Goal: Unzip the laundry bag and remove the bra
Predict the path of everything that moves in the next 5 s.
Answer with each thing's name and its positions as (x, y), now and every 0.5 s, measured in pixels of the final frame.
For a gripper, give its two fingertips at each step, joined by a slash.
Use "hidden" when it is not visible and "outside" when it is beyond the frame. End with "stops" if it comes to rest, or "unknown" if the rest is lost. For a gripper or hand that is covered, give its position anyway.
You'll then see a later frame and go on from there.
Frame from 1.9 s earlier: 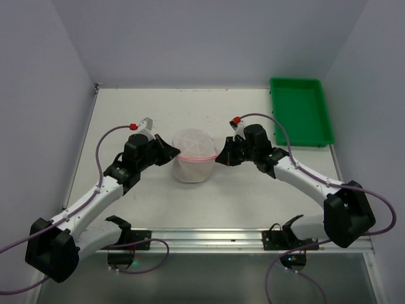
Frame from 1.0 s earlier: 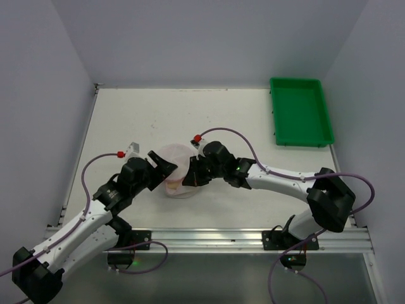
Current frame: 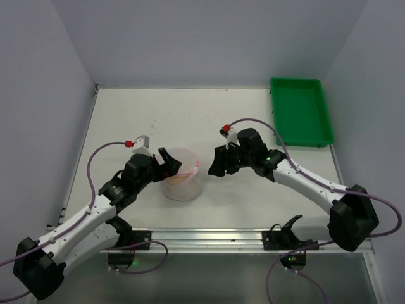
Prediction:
white mesh laundry bag with pink zipper: (181, 174) (181, 174) (181, 174) (181, 172) (180, 167) (188, 171) (196, 178) (197, 177) (195, 178) (193, 179) (196, 177)
beige bra: (180, 180) (179, 177) (179, 177) (179, 176) (177, 174) (182, 178) (183, 177) (183, 172) (179, 171) (175, 172) (186, 159)
robot's left gripper: (163, 168)/(180, 162) (150, 163)/(169, 156) (149, 170)/(165, 160) (160, 158)/(162, 156) (165, 132)/(165, 132) (204, 160)/(216, 167) (182, 150)/(205, 153) (159, 165)/(172, 162) (166, 158)/(166, 158) (166, 160)/(166, 160) (162, 162)/(162, 162)
robot's right gripper: (208, 172)/(217, 168) (212, 173)/(223, 166) (214, 176)/(225, 169) (215, 177)/(226, 170) (216, 179)/(227, 172) (233, 169)/(248, 167) (238, 167)/(254, 165) (202, 172)/(214, 166) (176, 171)/(186, 163) (175, 176)/(178, 174) (186, 161)/(186, 161)

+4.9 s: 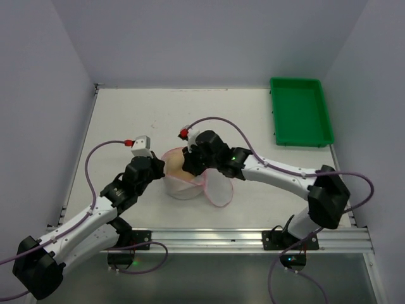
white mesh laundry bag with pink zipper: (196, 177) (198, 181) (199, 183) (200, 184) (201, 184) (201, 184) (200, 183) (198, 183) (201, 186) stops
beige bra: (180, 167) (221, 111) (275, 73) (284, 89) (292, 89) (295, 97) stops
pale pink bra: hidden (182, 172) (183, 172) (185, 174) (185, 174) (185, 174) (184, 173) (181, 175) (184, 178) (188, 177) (188, 162)
robot's left gripper: (162, 162)/(162, 162) (164, 164)/(164, 164) (167, 165)/(167, 165) (171, 166)/(171, 166) (173, 167)/(173, 167) (173, 166)/(173, 166) (170, 162)/(170, 162) (168, 162)/(168, 162) (171, 165)/(171, 165) (174, 166)/(174, 166) (171, 168)/(171, 168)
robot's right gripper: (184, 167)/(184, 167) (211, 122)/(212, 122) (284, 54)/(285, 54) (285, 89)/(285, 89) (303, 72)/(307, 75) (278, 87)/(294, 97) (209, 131)/(227, 128) (174, 175)/(192, 169) (169, 169)/(186, 166) (181, 167)/(185, 167) (188, 157)/(188, 157)

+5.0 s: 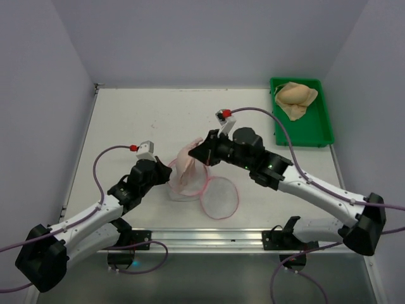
white mesh laundry bag with pink zipper: (202, 187) (202, 187) (202, 187) (202, 187) (203, 188) (204, 187) (200, 182) (201, 178) (203, 178) (202, 179) (210, 163)
pale pink bra: (188, 161) (250, 105) (284, 112) (295, 115) stops
robot's left gripper: (170, 169)/(170, 169) (167, 173)/(167, 173) (167, 173)/(167, 173) (168, 174)/(168, 174) (171, 174)/(171, 174) (172, 168)/(172, 168) (167, 161)/(167, 161) (166, 166)/(166, 166) (168, 169)/(168, 168) (169, 168)/(169, 168) (174, 167)/(174, 166)
robot's right gripper: (190, 151)/(191, 151) (252, 95)/(253, 96) (300, 92)/(300, 93) (296, 100)/(305, 109) (269, 100)/(284, 110) (230, 176)/(245, 181) (218, 188)/(230, 192) (212, 158)/(225, 160) (231, 181)/(244, 183) (235, 185)/(235, 185) (246, 149)/(246, 149)

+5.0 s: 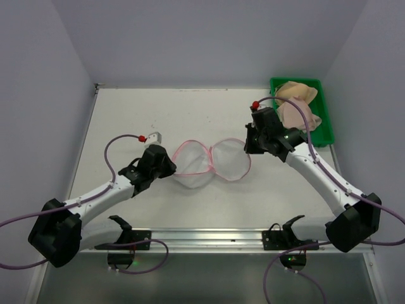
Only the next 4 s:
white mesh laundry bag with pink zipper: (210, 162) (206, 159) (199, 164) (197, 169) (199, 169) (199, 164) stops
robot's left gripper: (175, 166)/(175, 166) (190, 164)/(190, 164) (185, 174)/(186, 174) (181, 179)/(185, 177) (168, 178)/(182, 172) (159, 141)/(179, 135) (132, 128)/(152, 121) (85, 132)/(111, 125) (75, 142)/(103, 134)
robot's right gripper: (246, 148)/(246, 148) (222, 145)/(222, 145) (189, 153)/(189, 153) (176, 162)/(176, 162) (170, 164)/(178, 164) (174, 127)/(189, 123) (262, 101)/(285, 104) (315, 142)/(344, 139) (312, 151)/(342, 146)

